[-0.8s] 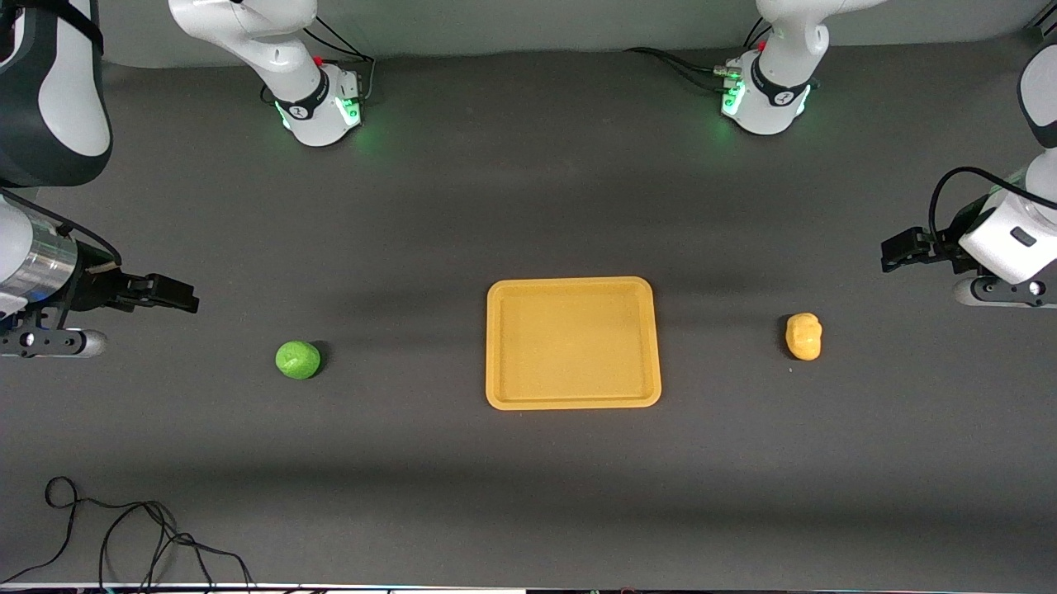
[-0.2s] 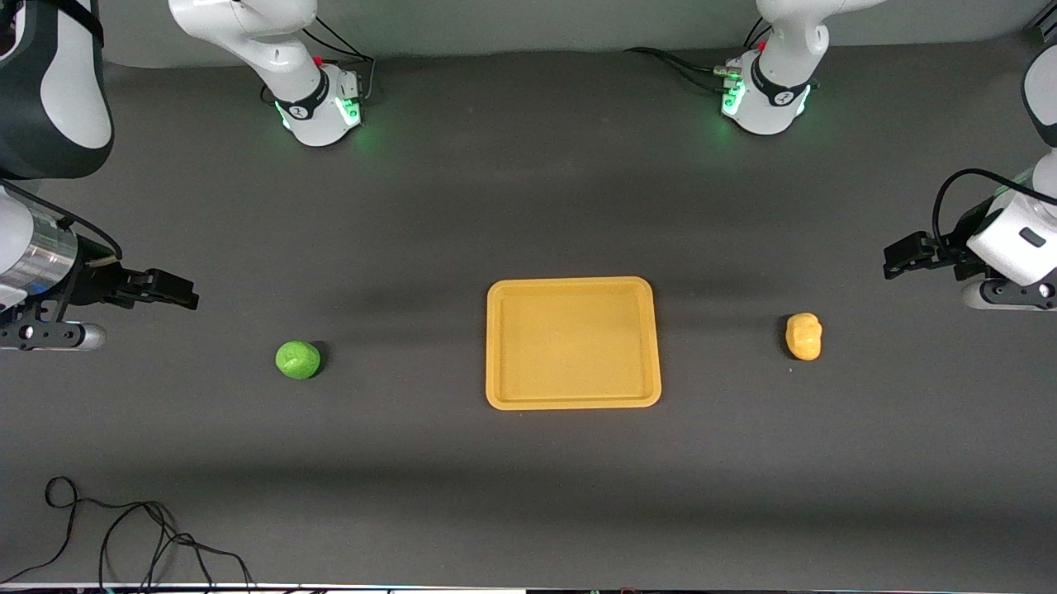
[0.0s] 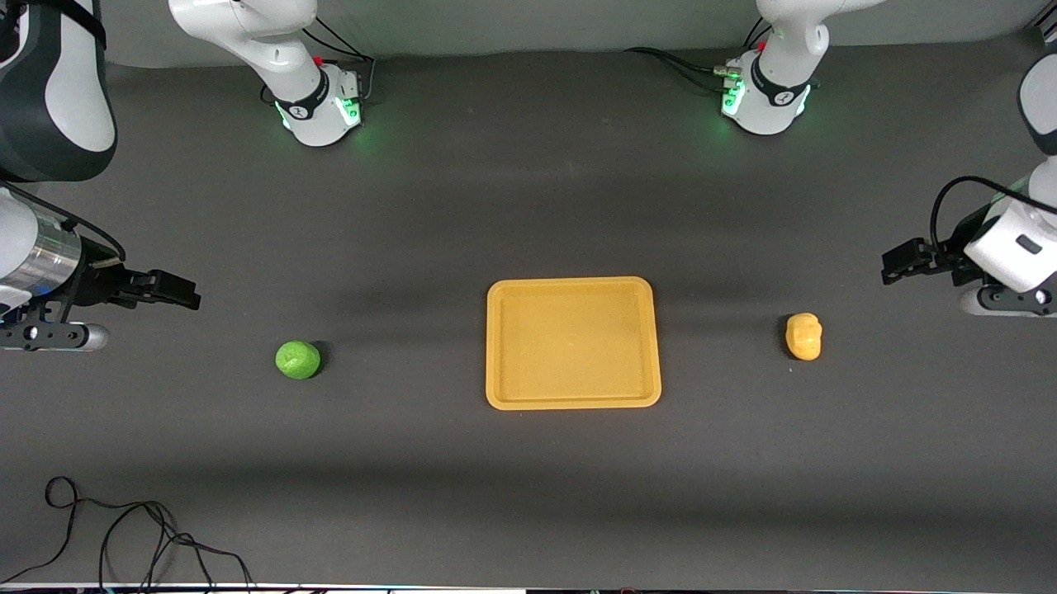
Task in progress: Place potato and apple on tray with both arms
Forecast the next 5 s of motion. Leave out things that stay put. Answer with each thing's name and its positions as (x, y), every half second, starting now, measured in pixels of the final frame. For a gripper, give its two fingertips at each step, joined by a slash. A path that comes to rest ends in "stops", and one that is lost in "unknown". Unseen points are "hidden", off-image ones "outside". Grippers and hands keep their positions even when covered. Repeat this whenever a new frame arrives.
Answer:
green apple: (297, 360) (297, 360) (297, 360) (297, 360) (297, 360) (296, 360) (296, 361) (297, 364) (319, 366) (414, 367) (509, 368)
yellow potato: (803, 337) (803, 337) (803, 337) (803, 337) (795, 334) (753, 319) (711, 304) hidden hidden hidden (624, 327)
robot's left gripper: (886, 280)/(951, 281) (849, 327)/(905, 329) (803, 357)/(850, 360) (793, 347)/(838, 349) (790, 342)/(825, 344) (794, 335)/(820, 337) (730, 308)/(759, 309) (629, 304)/(655, 305) (609, 323)/(634, 323) (602, 325)/(646, 325) (656, 343)/(706, 339)
robot's right gripper: (140, 304)/(197, 305) (149, 303)/(205, 304) (164, 307)/(219, 307) (209, 339)/(258, 340) (265, 358)/(307, 360) (276, 353)/(314, 355) (279, 358)/(311, 359) (280, 356)/(312, 357) (290, 361)/(323, 363) (426, 355)/(460, 366) (511, 370)/(542, 383)

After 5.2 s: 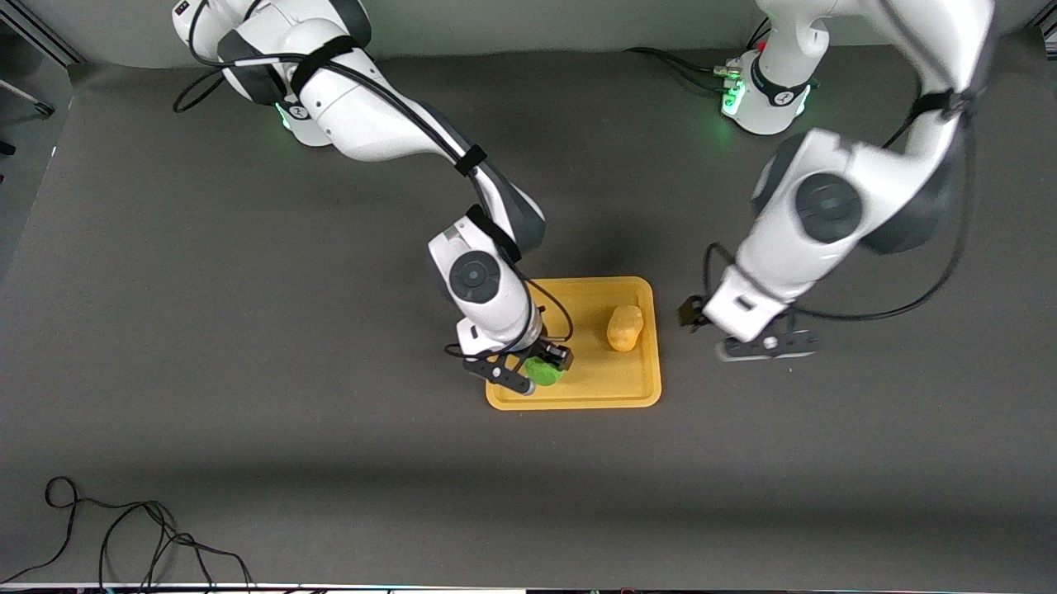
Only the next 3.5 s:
green apple: (542, 368) (563, 341) (552, 332) stops
robot's left gripper: (692, 327)/(746, 323) (841, 264)/(903, 260) (895, 234)/(965, 233) (890, 238)/(959, 239) (887, 239)/(956, 241) stops
robot's right gripper: (529, 354)/(560, 366) (548, 330)/(579, 341) (533, 317)/(571, 331) (495, 320)/(539, 339) (363, 311)/(415, 328) (251, 326)/(306, 333) (176, 276)/(231, 279) (164, 279)/(220, 282)

